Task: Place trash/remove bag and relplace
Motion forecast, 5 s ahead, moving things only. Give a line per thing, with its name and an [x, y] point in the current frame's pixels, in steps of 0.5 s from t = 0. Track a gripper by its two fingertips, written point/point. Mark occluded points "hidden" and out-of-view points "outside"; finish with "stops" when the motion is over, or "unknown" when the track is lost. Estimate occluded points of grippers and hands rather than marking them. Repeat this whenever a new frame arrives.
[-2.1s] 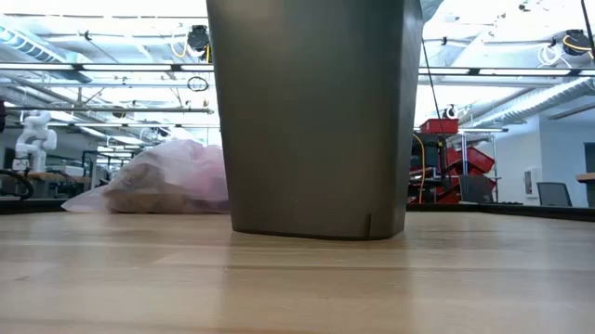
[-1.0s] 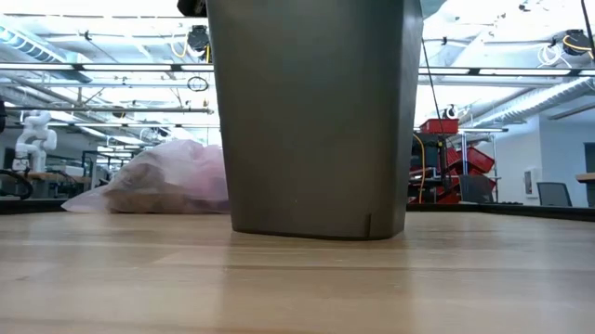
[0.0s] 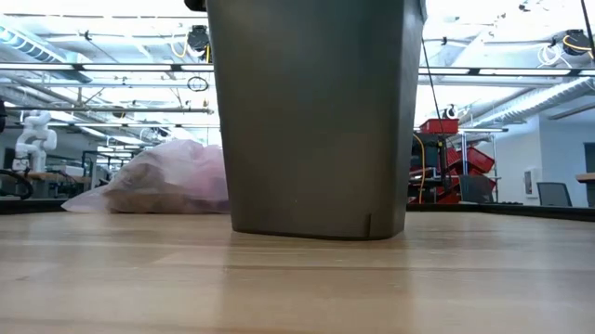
dark gray trash bin: [316, 107] [316, 105] [316, 101] [320, 104] [321, 105] [325, 105] [341, 107] stops

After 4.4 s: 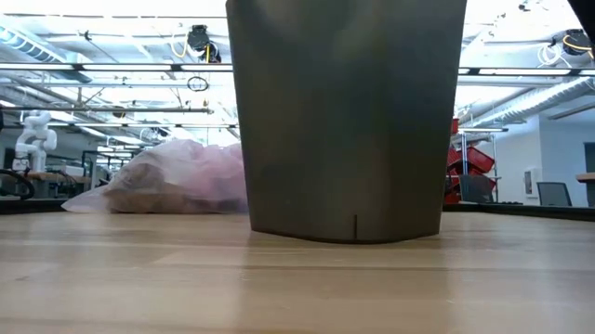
dark gray trash bin: [346, 108] [346, 108] [346, 108] [346, 108] [346, 108] [346, 108] [346, 108] [346, 108] [349, 108] [358, 108] [363, 108]
translucent white bin liner: hidden hidden hidden hidden hidden hidden [225, 6] [223, 12] [232, 18] [259, 23] [271, 29]
left gripper: outside outside outside outside outside outside outside outside [249, 39]/[253, 37] [262, 65]/[266, 63] [269, 88]/[273, 85]

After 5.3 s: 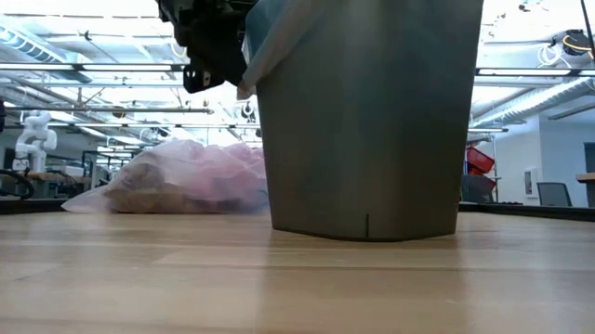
left gripper: [272, 100]/[276, 97] [273, 100]/[277, 97] [276, 98]/[279, 95] [278, 96]/[281, 93] [277, 96]/[281, 93] [275, 96]/[284, 89] [269, 96]/[290, 83] [268, 96]/[291, 82] stops

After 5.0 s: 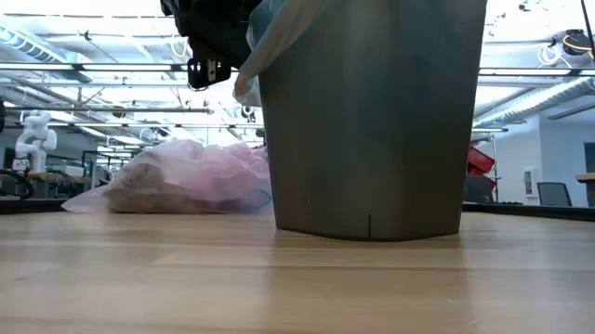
dark gray trash bin: [369, 108] [369, 108] [369, 108] [369, 108] [361, 103] [349, 101] [338, 102] [331, 104] [324, 106] stops
translucent white bin liner: [275, 36] [276, 36] [275, 36] [274, 36] [265, 35] [247, 33] [229, 33] [224, 33] [219, 32] stops
left gripper: [269, 90]/[291, 77] [274, 69]/[281, 65] outside [294, 29]/[298, 26] [284, 47]/[289, 44] [267, 57]/[272, 54] [253, 49]/[258, 47] [254, 45]/[258, 43] [254, 41]/[259, 39] [250, 37]/[254, 34] [241, 35]/[246, 32]

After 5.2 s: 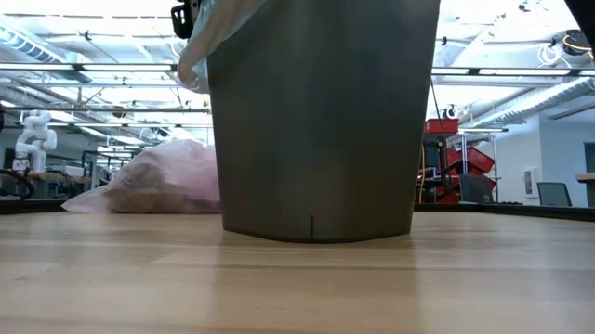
dark gray trash bin: [320, 108] [320, 108] [320, 108] [320, 108] [320, 108] [322, 108] [331, 109] [337, 111] [334, 111] [324, 110] [314, 109]
translucent white bin liner: [216, 32] [217, 30] [215, 31] [214, 31] [212, 32] [209, 32] [206, 28] [202, 28] [197, 29] [192, 30] [187, 32]

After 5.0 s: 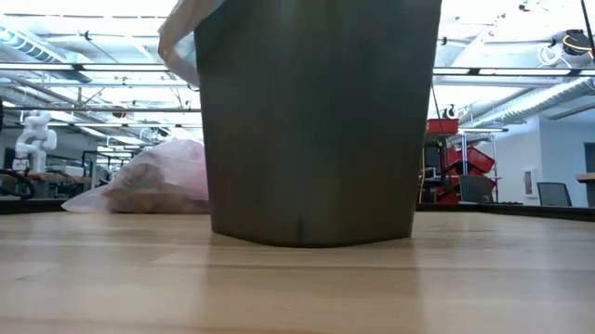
dark gray trash bin: [314, 109] [314, 109] [314, 109] [313, 109] [313, 109] [313, 109] [313, 109] [313, 109] [313, 109] [313, 109] [302, 109]

